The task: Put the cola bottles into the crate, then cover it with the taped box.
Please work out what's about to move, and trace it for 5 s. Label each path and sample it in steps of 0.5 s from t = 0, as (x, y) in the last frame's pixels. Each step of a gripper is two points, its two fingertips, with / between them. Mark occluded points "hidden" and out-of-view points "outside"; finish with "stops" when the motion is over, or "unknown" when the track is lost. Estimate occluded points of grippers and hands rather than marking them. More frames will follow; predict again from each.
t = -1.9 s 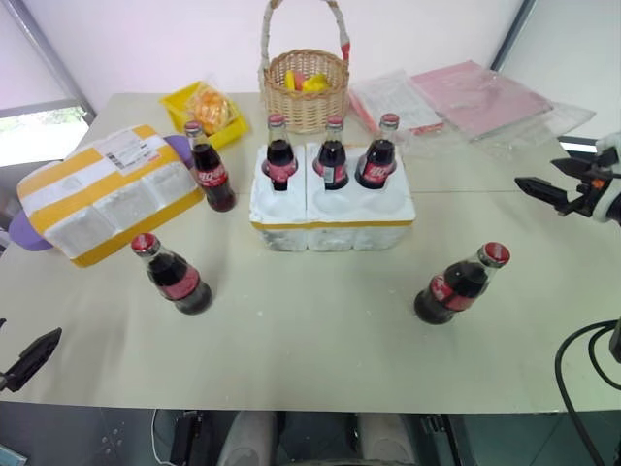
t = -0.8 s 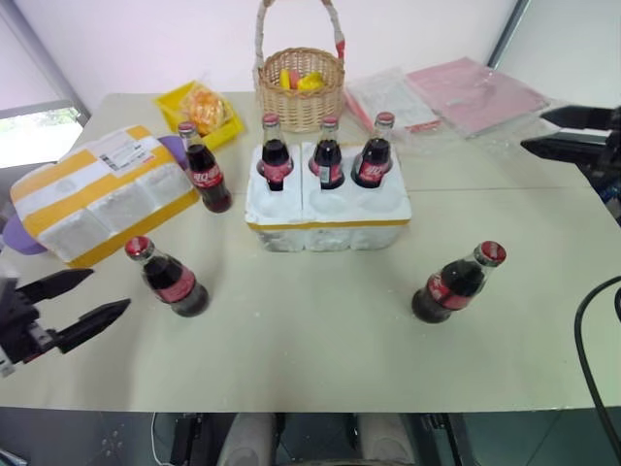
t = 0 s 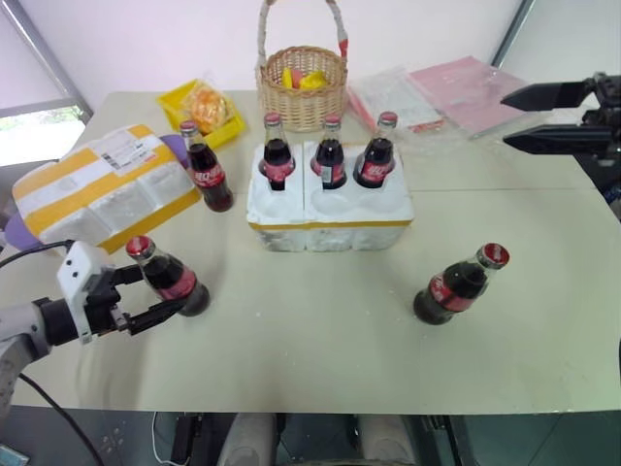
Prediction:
glass cola bottle: (175, 278) (205, 223) (235, 168) (295, 148) (336, 160) (341, 176) (335, 184) stops
left gripper: (170, 269)/(187, 300) (210, 218)/(228, 248) (251, 168)/(268, 196) (313, 146)/(329, 172) (350, 158)/(363, 182) (354, 174)/(366, 196) (337, 173)/(351, 203) (235, 163)/(258, 199) (161, 151)/(198, 169) (181, 158)/(215, 175) (195, 162)/(228, 179)
right gripper: (500, 102)/(503, 140) (486, 112)/(488, 149) (472, 121)/(474, 158) (469, 125)/(469, 162) (471, 131)/(469, 166) (471, 137)/(467, 171) (471, 137)/(467, 172) (462, 140)/(464, 180) (456, 144)/(461, 184) (453, 139)/(457, 181) (456, 135)/(460, 176)

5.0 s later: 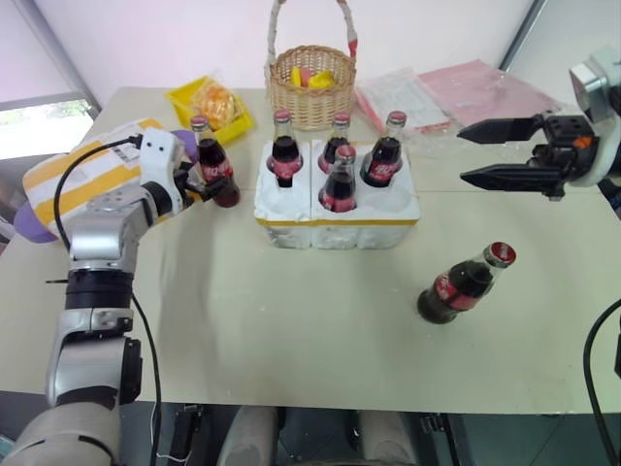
glass cola bottle: (211, 171) (212, 167) (208, 161) (250, 105) (272, 150) (275, 167) (278, 183) stops
left gripper: (195, 162)/(228, 179) (206, 163)/(235, 175) (203, 160)/(233, 174) (267, 116)/(287, 140) (284, 153)/(296, 176) (274, 145)/(290, 174) (264, 138)/(284, 173) (273, 157)/(278, 198) (289, 177)/(280, 219) (292, 176)/(287, 216) (296, 177)/(292, 218)
right gripper: (456, 135)/(460, 176) (460, 131)/(462, 172) (464, 136)/(464, 175) (463, 145)/(462, 182) (471, 149)/(466, 187) (473, 149)/(468, 186) (475, 148)/(469, 185) (537, 186)/(525, 220) (584, 249)/(567, 281) (510, 275)/(491, 306) (466, 275)/(448, 305)

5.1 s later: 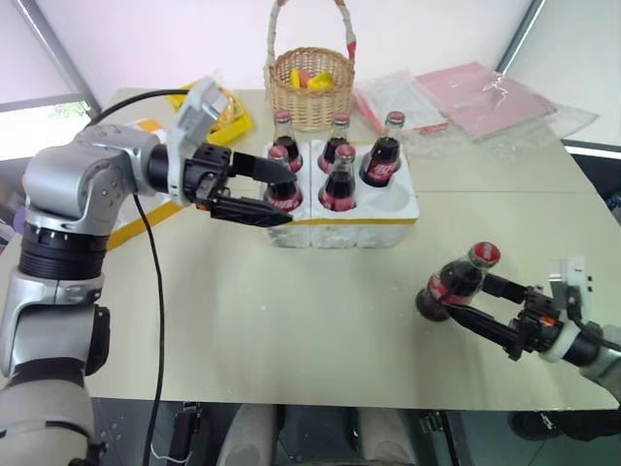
glass cola bottle: (454, 284) (460, 283) (500, 207) (423, 164) (384, 185) stops
white foam box with yellow tape: (109, 193) (109, 193) (109, 193) (109, 193) (109, 193) (109, 193) (109, 193) (109, 193) (107, 191) (101, 180) (125, 137)
left gripper: (297, 178)/(293, 218) (298, 184)/(294, 226) (293, 180)/(292, 221) (278, 176)/(284, 218) (270, 171)/(278, 214) (216, 179)/(235, 220) (60, 249)/(100, 263) (3, 252)/(21, 286) (18, 219)/(37, 250) (25, 214)/(33, 233) (32, 166)/(41, 184)
right gripper: (459, 274)/(441, 304) (444, 267)/(426, 293) (474, 201)/(455, 225) (402, 161)/(388, 183) (375, 168)/(361, 199) (400, 166)/(386, 201) (477, 132)/(474, 178) (461, 107)/(465, 164) (467, 106)/(467, 161) (479, 109)/(478, 162) (482, 131)/(479, 181)

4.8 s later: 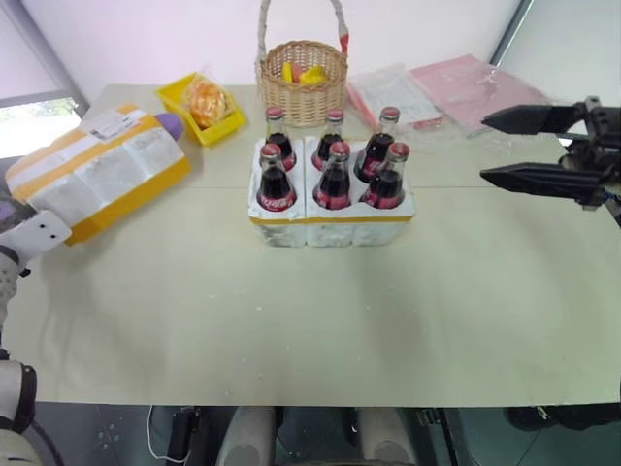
white foam box with yellow tape: (97, 174) (166, 83) (267, 63) (323, 79) (330, 83) (336, 105) (332, 137) (331, 140) (335, 151) stops
left gripper: (19, 208)/(28, 227) (51, 102)/(59, 120) (144, 68)/(148, 87) (205, 70)/(207, 91) (211, 66)/(213, 87) (219, 77)/(218, 97) (223, 128)/(225, 147) (222, 123)/(225, 145) (229, 137)/(236, 172) (184, 171)/(196, 204) (139, 205)/(156, 236)
right gripper: (480, 121)/(479, 174) (484, 145)/(479, 192) (487, 157)/(480, 200) (489, 152)/(479, 194) (488, 149)/(475, 189) (485, 148)/(472, 187) (483, 149)/(469, 186) (478, 157)/(466, 195) (477, 172)/(465, 210) stops

